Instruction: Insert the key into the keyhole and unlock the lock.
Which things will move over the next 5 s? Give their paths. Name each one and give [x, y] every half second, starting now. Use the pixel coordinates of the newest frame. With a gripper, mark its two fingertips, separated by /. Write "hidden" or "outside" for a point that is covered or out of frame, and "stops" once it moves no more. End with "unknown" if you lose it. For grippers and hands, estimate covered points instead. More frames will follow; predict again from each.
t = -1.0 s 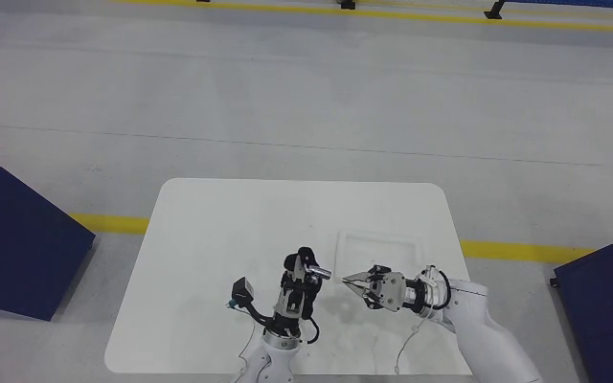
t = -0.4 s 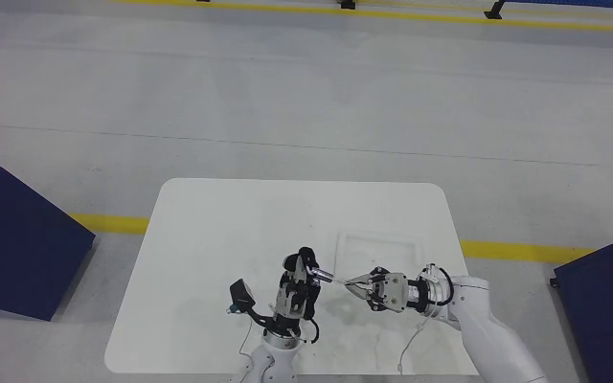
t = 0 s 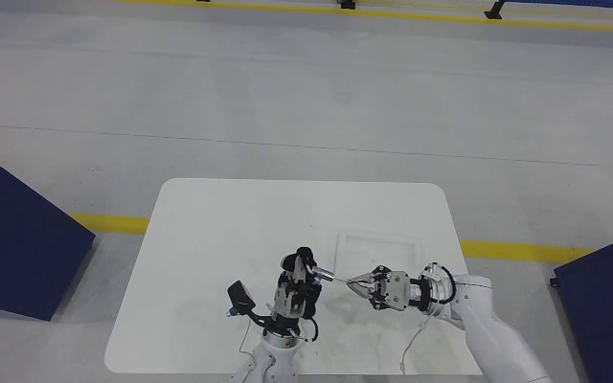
black chain lock: [306, 282] [307, 281] [309, 281] [309, 281] [309, 282] [310, 282] [310, 282] [312, 282] [310, 282] [311, 287] [312, 294]
robot's right gripper: [346, 278]/[346, 278] [349, 275]/[349, 276] [352, 271]/[352, 272] [351, 273]/[351, 273] [352, 271]/[352, 272] stops

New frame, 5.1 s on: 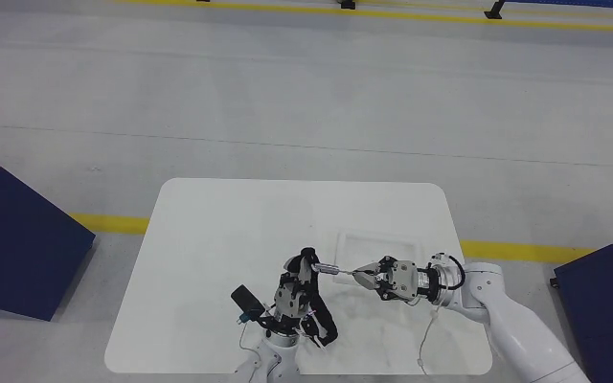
black chain lock: [312, 295] [312, 295] [310, 294] [305, 287] [287, 262] [281, 261] [287, 277] [288, 282] stops
small metal key: [348, 273] [337, 277] [331, 277] [323, 267] [311, 239] [306, 243] [306, 269] [310, 284] [317, 294] [331, 289] [331, 289]
robot's left gripper: [306, 253]/[307, 253] [304, 251]/[305, 252] [300, 250]/[301, 251] [296, 247]/[297, 247] [274, 203]/[275, 204] [283, 208]/[284, 209] [293, 241]/[294, 242] [296, 256]/[297, 257] [280, 250]/[306, 263] [259, 241]/[311, 262] [253, 237]/[308, 259]
robot's right gripper: [352, 268]/[352, 268] [356, 246]/[351, 291] [390, 222]/[364, 284] [428, 235]/[386, 271] [428, 235]/[386, 272] [428, 235]/[386, 272] [428, 235]/[386, 272] [428, 235]/[386, 272] [428, 235]/[386, 272] [428, 235]/[386, 272] [429, 236]/[386, 265]

